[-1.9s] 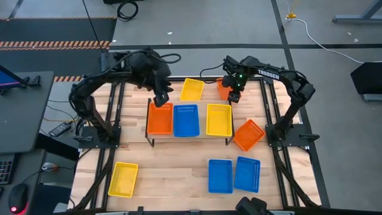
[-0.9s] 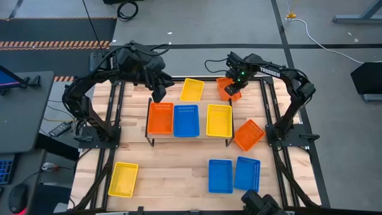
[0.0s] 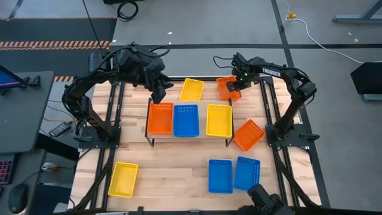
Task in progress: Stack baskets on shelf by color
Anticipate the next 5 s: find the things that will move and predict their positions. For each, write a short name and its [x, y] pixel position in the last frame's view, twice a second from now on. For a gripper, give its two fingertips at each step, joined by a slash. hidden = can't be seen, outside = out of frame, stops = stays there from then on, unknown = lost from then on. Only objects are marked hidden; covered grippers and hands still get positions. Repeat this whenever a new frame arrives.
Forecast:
orange plastic basket: [229, 88] [225, 78] [221, 68] [214, 65] [205, 66] [198, 67] [195, 69] [182, 68] [174, 82] [169, 105] [159, 109]
robot's left gripper: [171, 80]/[173, 85] [171, 72]/[174, 78] [182, 73]/[185, 80] [205, 73]/[208, 83] [200, 80]/[201, 91] [194, 80]/[196, 90] [191, 87]/[191, 87] [181, 80]/[181, 81] [164, 88]/[164, 89] [160, 113]/[160, 113] [152, 119]/[152, 120]
robot's right gripper: [235, 91]/[239, 90] [233, 90]/[234, 90] [230, 72]/[230, 72] [222, 68]/[223, 68] [212, 71]/[213, 71] [208, 72]/[208, 72] [206, 73]/[207, 74] [204, 71]/[205, 72] [205, 70]/[206, 71] [209, 66]/[209, 68] [216, 60]/[215, 62]

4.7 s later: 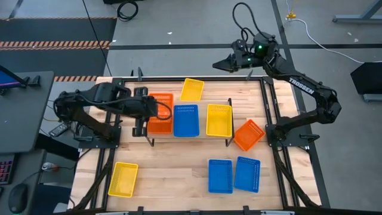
robot's left gripper: [153, 116]/[153, 116] [150, 121]/[150, 123] [155, 123]/[155, 127] [155, 123]/[156, 127] [154, 128]/[154, 128] [155, 124]/[156, 128] [154, 118]/[153, 127] [157, 119]/[157, 125] [158, 125]/[158, 126] [160, 122]/[160, 123] [162, 127]/[163, 132]

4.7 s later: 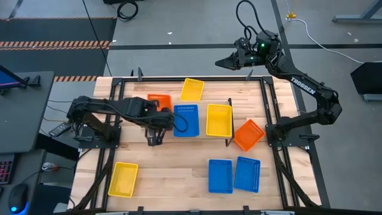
orange plastic basket: [160, 110] [162, 114] [161, 119] stops
robot's left gripper: [161, 124]/[161, 126] [165, 128]/[165, 132] [164, 133]/[164, 134] [165, 130]/[165, 131] [160, 132]/[162, 137] [158, 132]/[159, 138] [151, 127]/[152, 133] [153, 124]/[155, 130] [163, 111]/[165, 117] [163, 108]/[165, 114] [165, 111]/[167, 117]
robot's right gripper: [216, 63]/[215, 64] [216, 63]/[215, 64] [216, 64]/[215, 65] [216, 64]/[215, 65] [216, 64]/[215, 65] [216, 64]/[215, 65] [216, 64]/[215, 65] [217, 68]/[216, 69] [225, 83]/[222, 83] [234, 101]/[235, 101] [254, 126]/[257, 124]

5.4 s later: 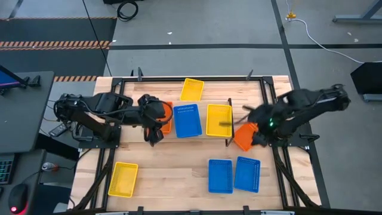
blue plastic basket: [220, 176] [220, 176] [220, 176] [220, 176] [220, 175] [219, 175] [219, 174] [216, 177] [213, 179] [207, 180] [191, 157]
robot's left gripper: [166, 117]/[168, 122] [167, 119]/[170, 124] [177, 126]/[180, 130] [180, 132]/[183, 135] [185, 146]/[187, 151] [196, 158]/[197, 163] [197, 158]/[199, 163] [196, 159]/[198, 164] [198, 159]/[199, 164] [198, 161]/[199, 166] [199, 155]/[199, 162]
robot's right gripper: [252, 146]/[254, 143] [243, 171]/[245, 167] [235, 179]/[236, 173] [227, 196]/[227, 190] [228, 201]/[229, 194] [227, 202]/[227, 195] [223, 197]/[222, 189] [226, 194]/[226, 184] [227, 189]/[227, 189] [215, 196]/[215, 195] [197, 172]/[197, 171]

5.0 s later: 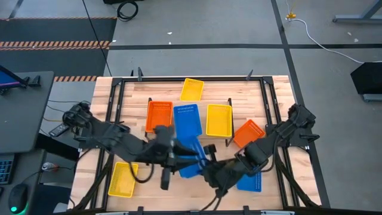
blue plastic basket: [191, 157] [182, 124] [185, 117] [186, 114] [186, 116] [187, 120] stops
robot's left gripper: [199, 155]/[199, 162] [182, 129]/[184, 136] [181, 104]/[184, 111] [188, 69]/[191, 75] [188, 68]/[191, 73] [179, 68]/[181, 74] [169, 78]/[171, 83] [167, 86]/[169, 91] [172, 86]/[174, 91] stops
robot's right gripper: [197, 172]/[197, 171] [190, 142]/[190, 142] [197, 131]/[197, 130] [193, 129]/[193, 129] [195, 130]/[194, 129] [195, 133]/[194, 129] [194, 135]/[193, 128] [193, 141]/[193, 132] [194, 138]/[194, 129] [194, 138]/[195, 131] [193, 137]/[193, 133]

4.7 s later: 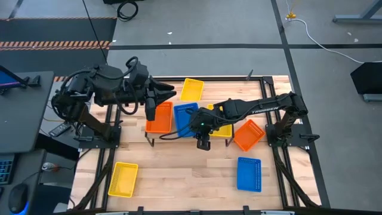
robot's left gripper: [175, 87]/[176, 92] [175, 88]/[177, 93] [175, 88]/[176, 93] [175, 88]/[177, 93] [175, 88]/[177, 93] [177, 90]/[179, 95] [170, 102]/[172, 107] [153, 151]/[153, 157] [148, 177]/[147, 183] [125, 199]/[123, 207] [118, 192]/[117, 202]
robot's right gripper: [194, 138]/[194, 132] [192, 136]/[192, 134] [192, 135]/[192, 134] [193, 136]/[193, 135] [191, 136]/[191, 133] [210, 135]/[210, 128] [236, 150]/[238, 143] [255, 190]/[257, 183] [257, 206]/[260, 196] [253, 207]/[257, 197] [256, 212]/[259, 201]

